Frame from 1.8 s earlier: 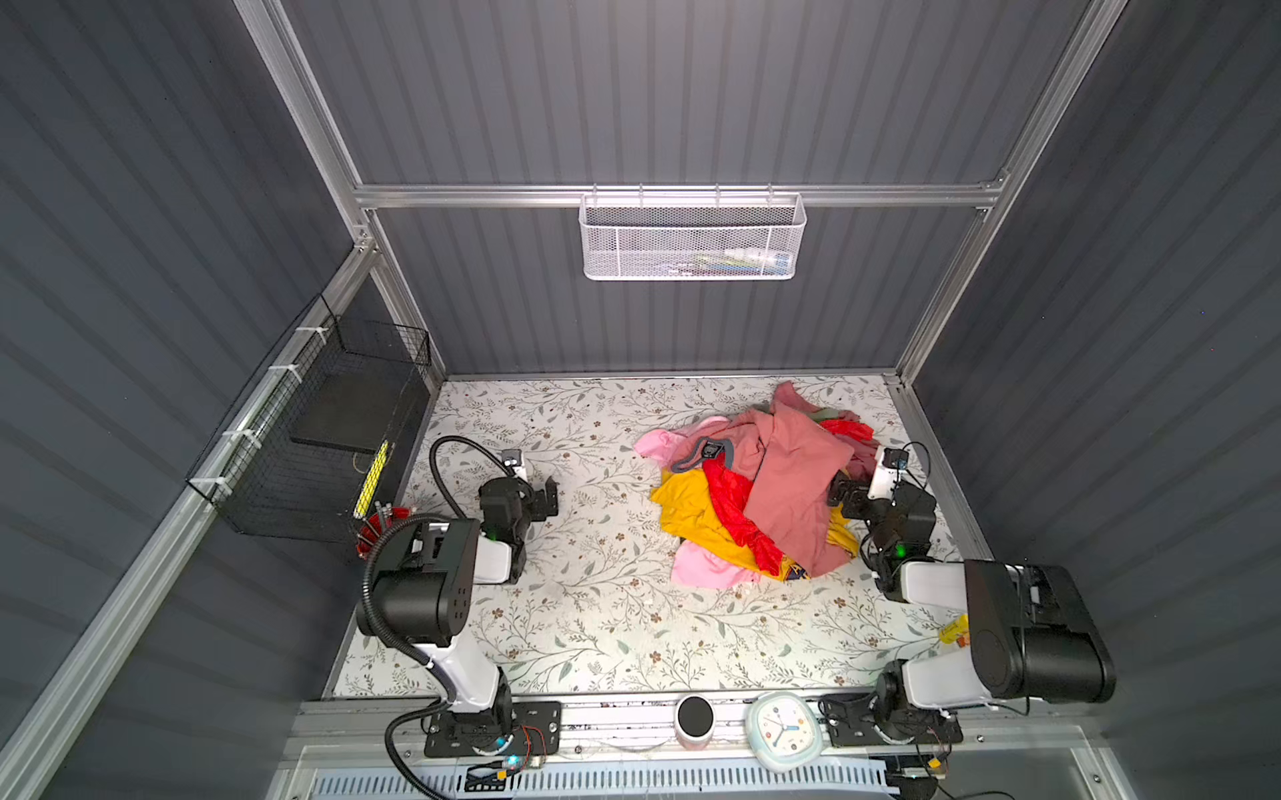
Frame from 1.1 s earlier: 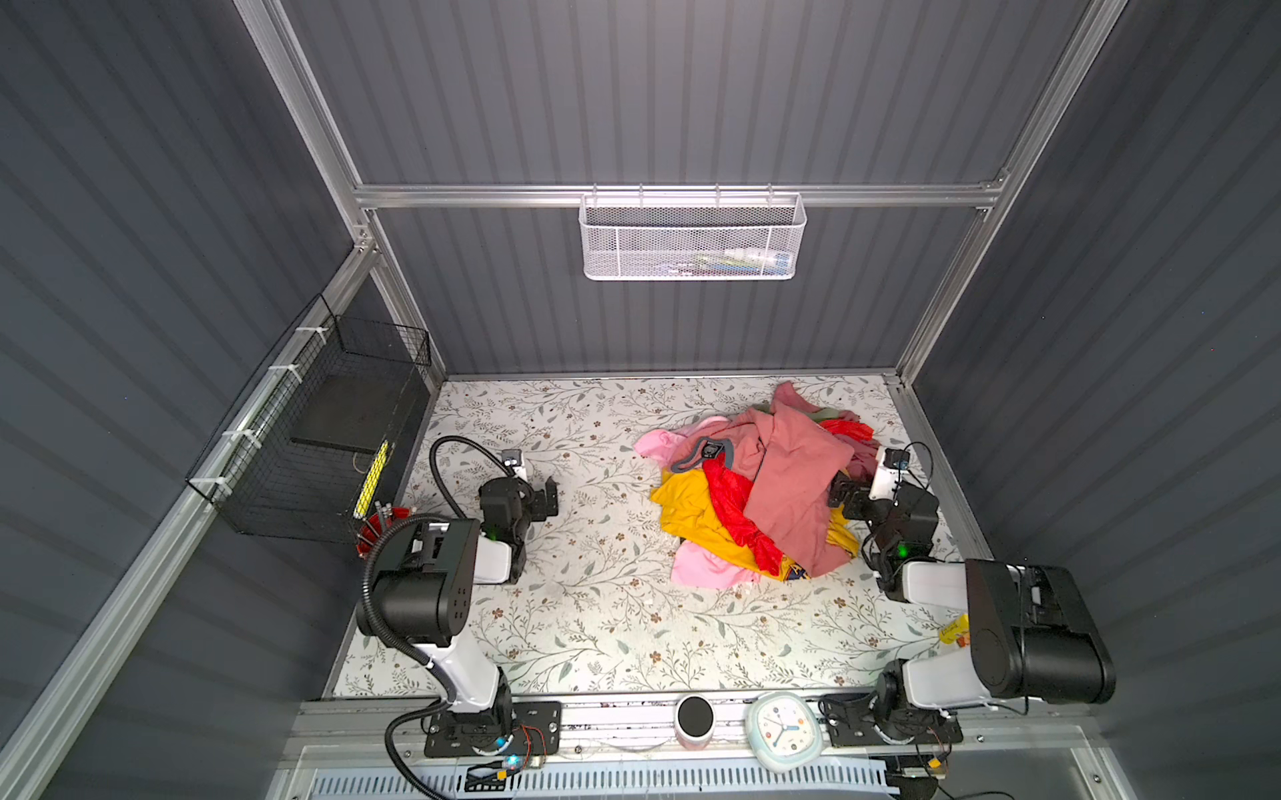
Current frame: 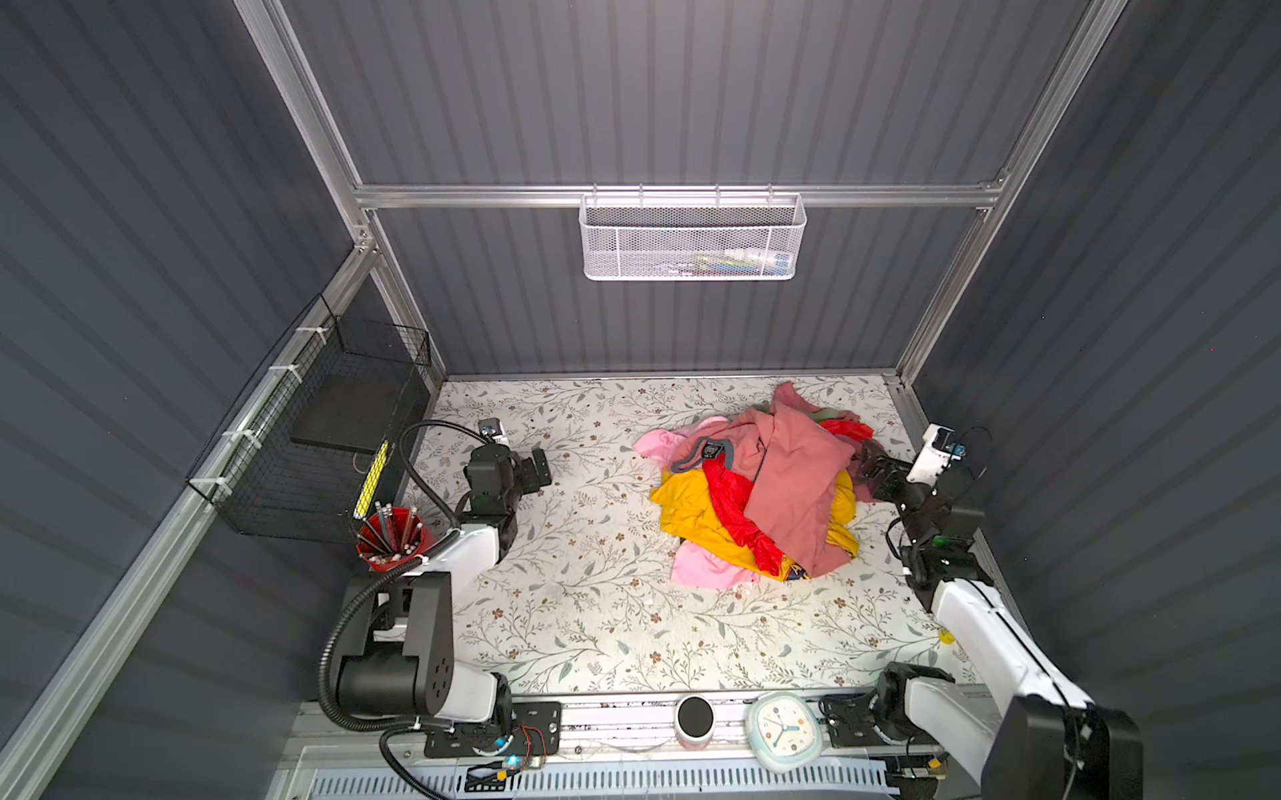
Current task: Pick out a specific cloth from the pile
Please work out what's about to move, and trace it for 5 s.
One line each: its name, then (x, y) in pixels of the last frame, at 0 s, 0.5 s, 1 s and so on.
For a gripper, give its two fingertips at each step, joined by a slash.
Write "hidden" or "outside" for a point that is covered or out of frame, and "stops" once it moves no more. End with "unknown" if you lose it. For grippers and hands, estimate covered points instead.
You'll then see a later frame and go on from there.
yellow printed cloth: (733, 522) (733, 522) (733, 522) (733, 522) (733, 522) (728, 520) (747, 509) stops
bright red cloth: (743, 512) (743, 512) (743, 512) (743, 512) (743, 512) (750, 510) (777, 503) (784, 500) (767, 502) stops
left gripper: (494, 448)/(538, 448) (532, 464)/(572, 474) (525, 476)/(564, 484) (520, 485)/(558, 492) (520, 486)/(559, 494) (523, 486)/(563, 494) (572, 486)/(604, 499) (646, 498)/(672, 516) (712, 519)/(739, 541) (725, 518)/(748, 537) (737, 497)/(750, 511)
right gripper: (865, 452)/(899, 446) (799, 474)/(837, 468) (727, 519)/(750, 498) (679, 543)/(693, 513) (678, 533)/(689, 511) (691, 508)/(699, 498) (735, 476)/(743, 468) (760, 465)/(768, 456) (759, 480)/(768, 468) (767, 488)/(777, 473) (779, 496)/(788, 477)

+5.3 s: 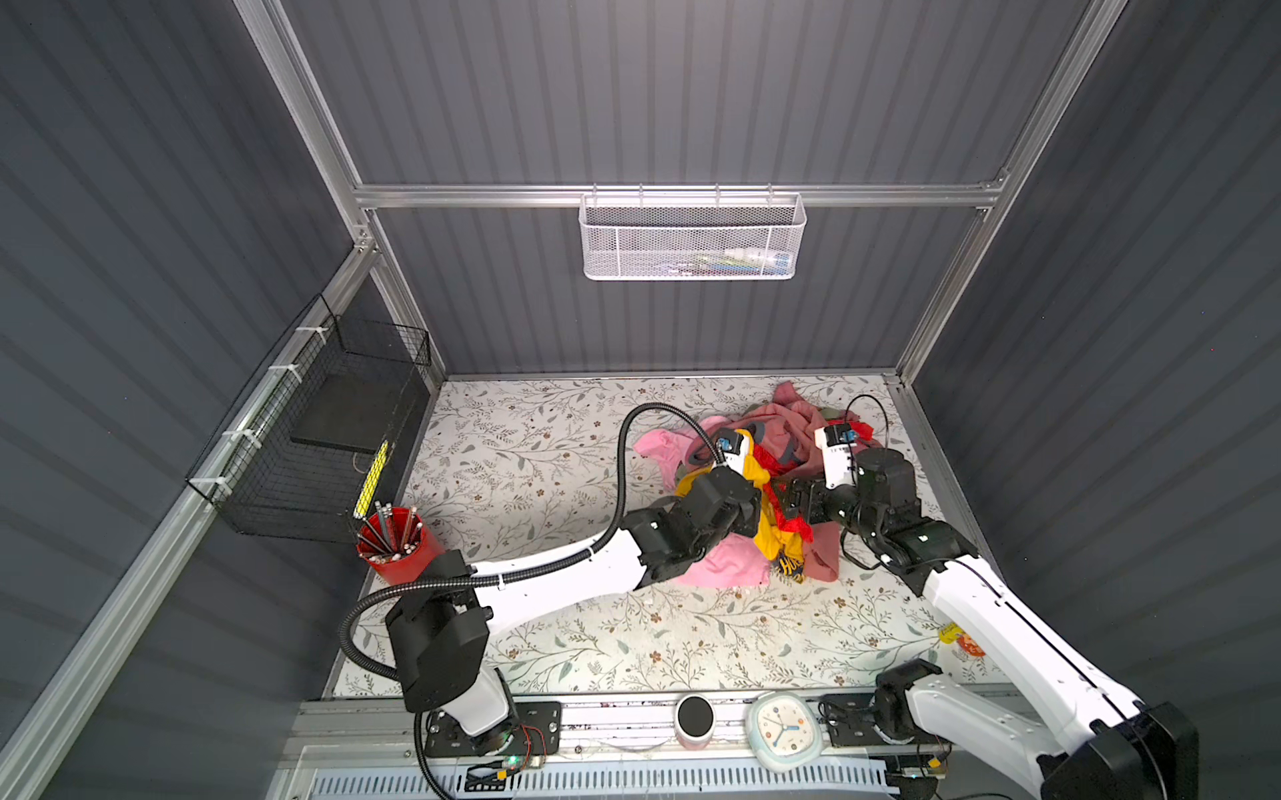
yellow printed cloth: (753, 504) (756, 500) (755, 489) (742, 467) (731, 455) (717, 437) (699, 424) (647, 414) (565, 411) (561, 398) (530, 405)
bright red cloth: (783, 496) (786, 492) (788, 490) (785, 482) (780, 476) (779, 474) (780, 488) (773, 493) (762, 496) stops
left gripper: (747, 478)/(757, 486) (759, 457)/(769, 465) (751, 438)/(761, 446) (723, 407)/(735, 413) (701, 387)/(713, 393) (680, 360)/(692, 366) (655, 332)/(669, 338) (595, 301)/(610, 307) (507, 276)/(522, 279) (478, 267)/(492, 269) (450, 295)/(463, 295)

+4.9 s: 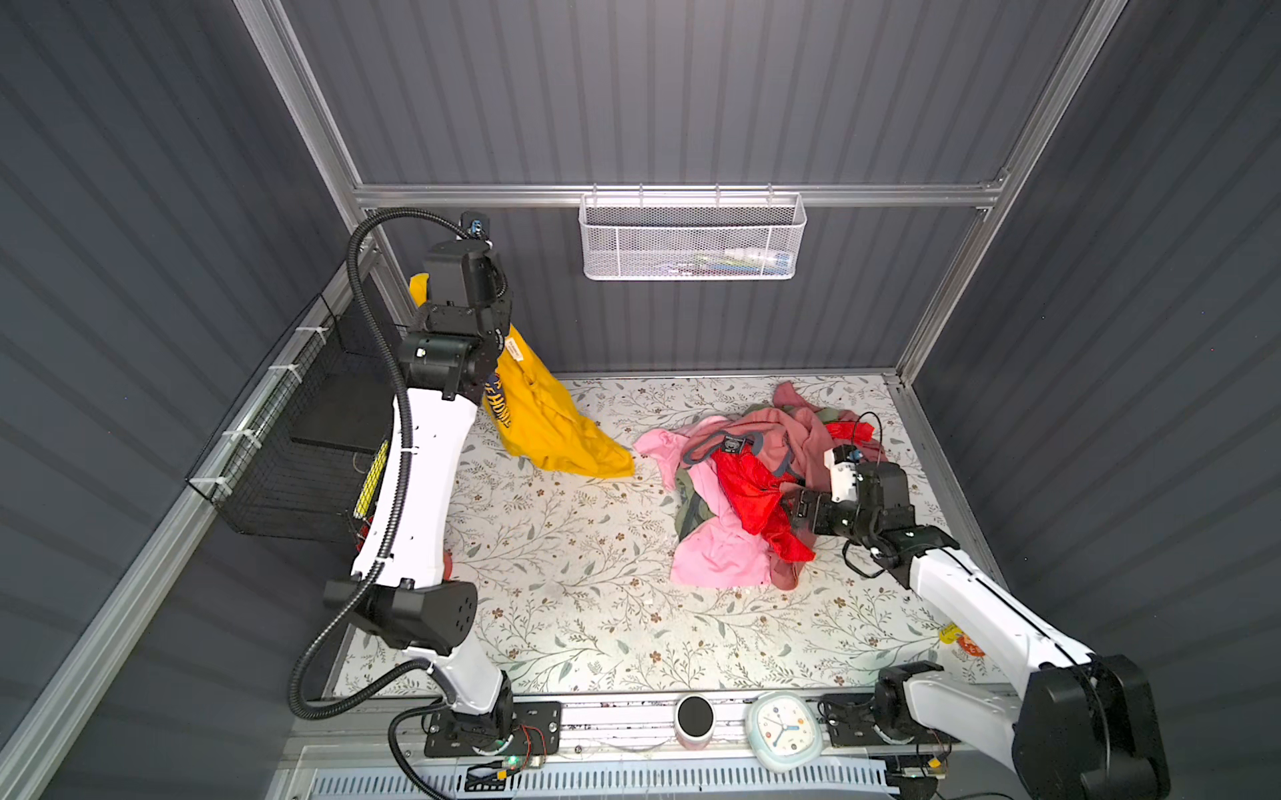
yellow printed cloth: (530, 400) (527, 427) (534, 437) (540, 445) (544, 453) (541, 453) (532, 451) (528, 449) (530, 448) stops
left gripper: (440, 286)/(454, 286) (489, 331)/(499, 331) (545, 383)/(555, 385) (532, 420)/(542, 418) (526, 457)/(537, 455) (534, 470)/(549, 469) (553, 470)/(570, 471) (566, 479)/(584, 481) (573, 479)/(591, 481) stops

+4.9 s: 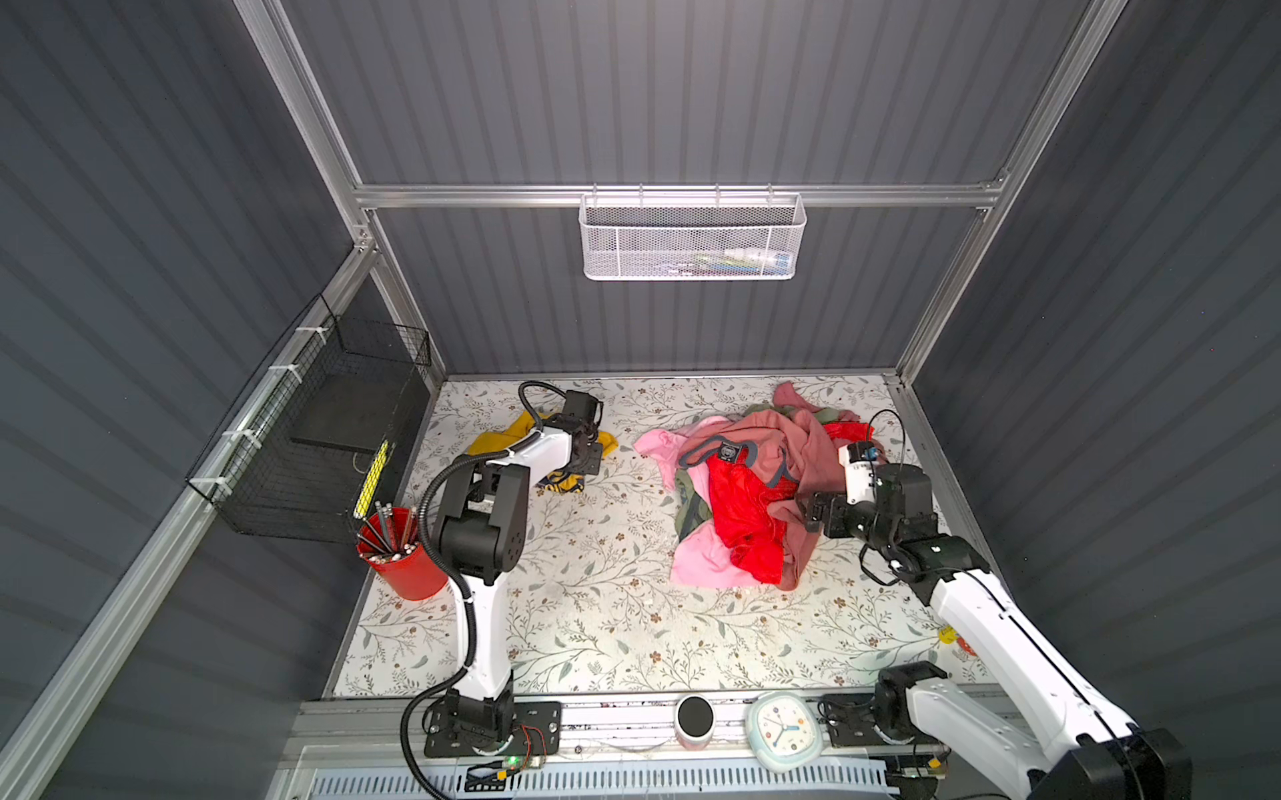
yellow printed cloth: (538, 450) (540, 448) (560, 430) (558, 421) (553, 417) (525, 424) (506, 428) stops
left gripper: (576, 472)/(595, 474) (561, 462)/(579, 464) (564, 430)/(578, 432) (582, 431)/(599, 433) (587, 435)/(606, 437) (557, 443)/(575, 445) (546, 446)/(570, 448) (558, 446)/(591, 450) (535, 481)/(570, 487) (509, 498)/(547, 501) (508, 482)/(546, 483)
right gripper: (805, 514)/(809, 502) (805, 514)/(809, 502) (801, 514)/(805, 502) (799, 511)/(803, 499) (799, 510)/(803, 498) (799, 510)/(803, 498) (800, 510)/(804, 496) (814, 508)/(830, 496) (825, 508)/(855, 499) (831, 481)/(863, 476) (831, 476)/(863, 472)

